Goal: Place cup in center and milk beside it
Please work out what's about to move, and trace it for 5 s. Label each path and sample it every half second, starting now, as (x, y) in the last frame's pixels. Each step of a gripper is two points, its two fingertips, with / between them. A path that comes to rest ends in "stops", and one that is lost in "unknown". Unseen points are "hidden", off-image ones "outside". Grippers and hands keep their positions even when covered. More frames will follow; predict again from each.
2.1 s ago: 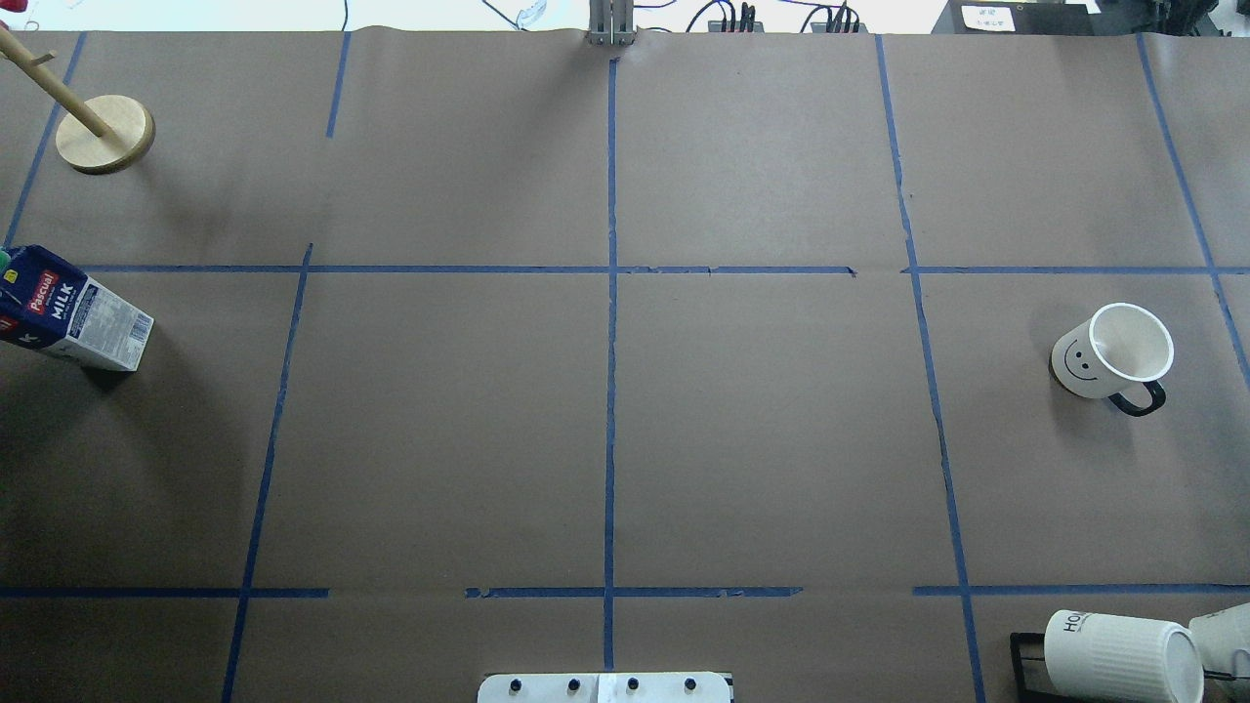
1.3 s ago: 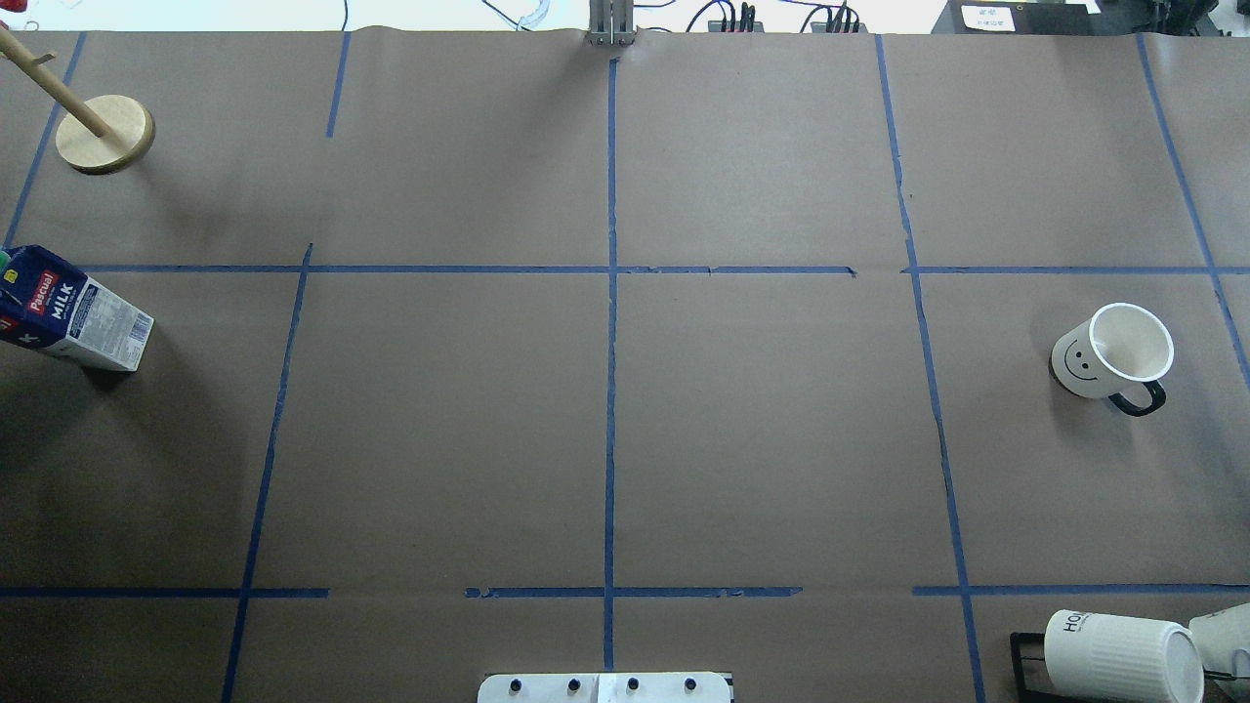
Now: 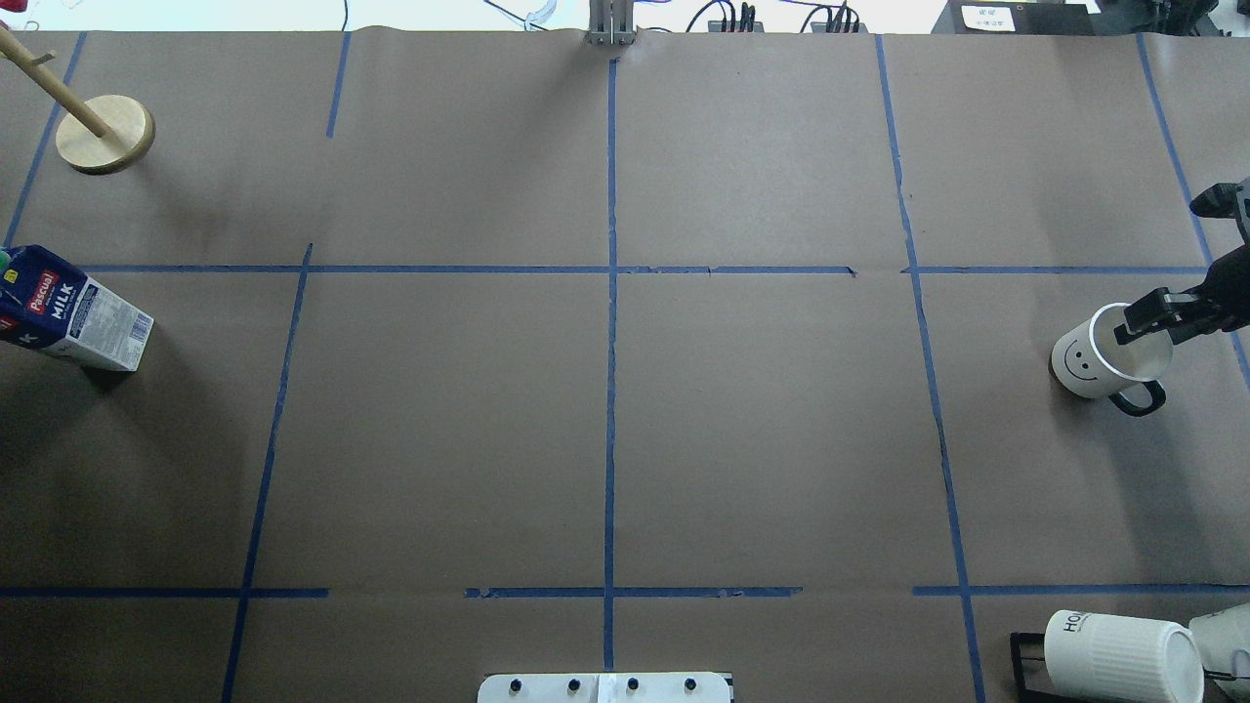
white smiley mug with black handle: (1111, 355) (1076, 346) (928, 301) (666, 274) (641, 277) (635, 283) stops
blue and white milk carton: (72, 311) (72, 311) (72, 311) (72, 311) (72, 311) (72, 311) (74, 311) (77, 311) (80, 311) (232, 302) (403, 292)
robot's left gripper: outside outside outside outside outside outside/(8, 247) outside/(46, 278) (7, 304)/(80, 310) (70, 270)/(102, 272) (361, 246)/(395, 247) (532, 265)/(565, 266)
robot's right gripper: (1116, 336)/(1174, 337) (1118, 337)/(1126, 337) (876, 287)/(881, 287) (681, 272)/(686, 273) (654, 278)/(671, 284) (811, 180)/(875, 209) (974, 181)/(1044, 203) (990, 195)/(1059, 215) (990, 196)/(1059, 216) (993, 198)/(1062, 218) (999, 204)/(1068, 224)

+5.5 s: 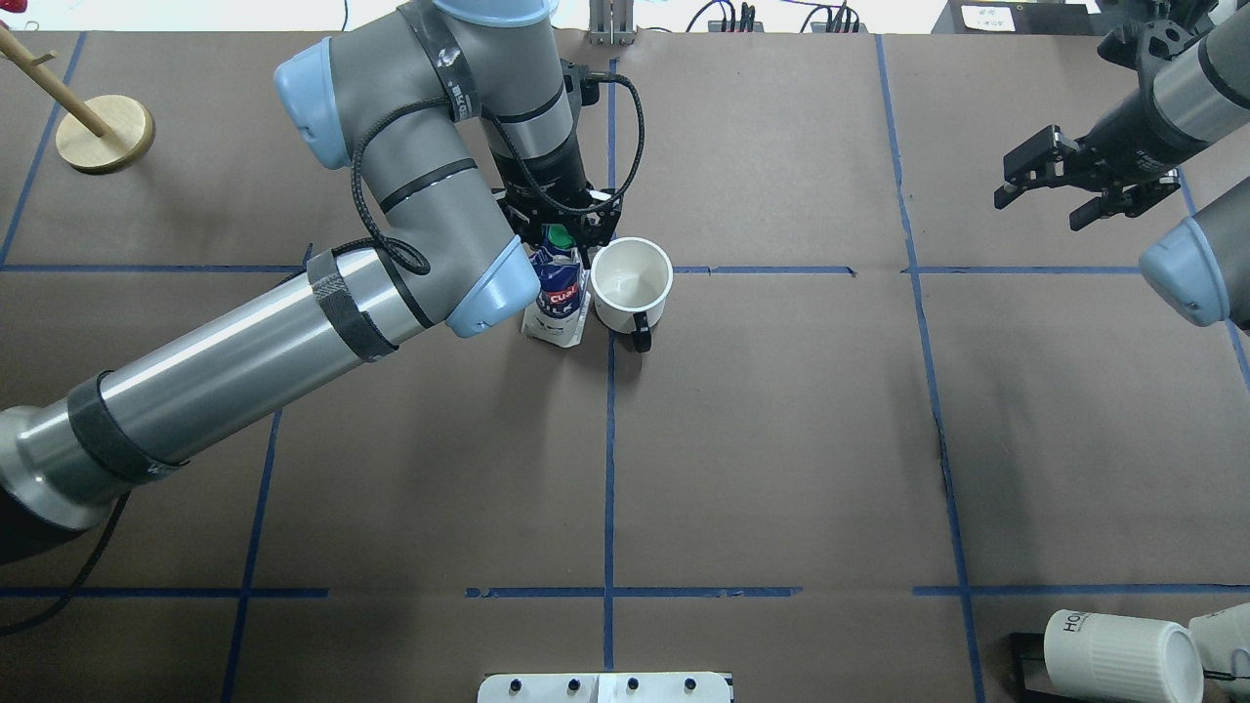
robot's left gripper: (562, 261)/(594, 261) (540, 246)/(616, 245) (475, 202)/(556, 198) (206, 175)/(280, 188) outside outside outside outside outside outside outside
robot's right gripper: (998, 203)/(1067, 223) (997, 203)/(1067, 224) (1001, 203)/(1071, 223) (1104, 174)/(1174, 192) outside outside outside outside outside outside outside

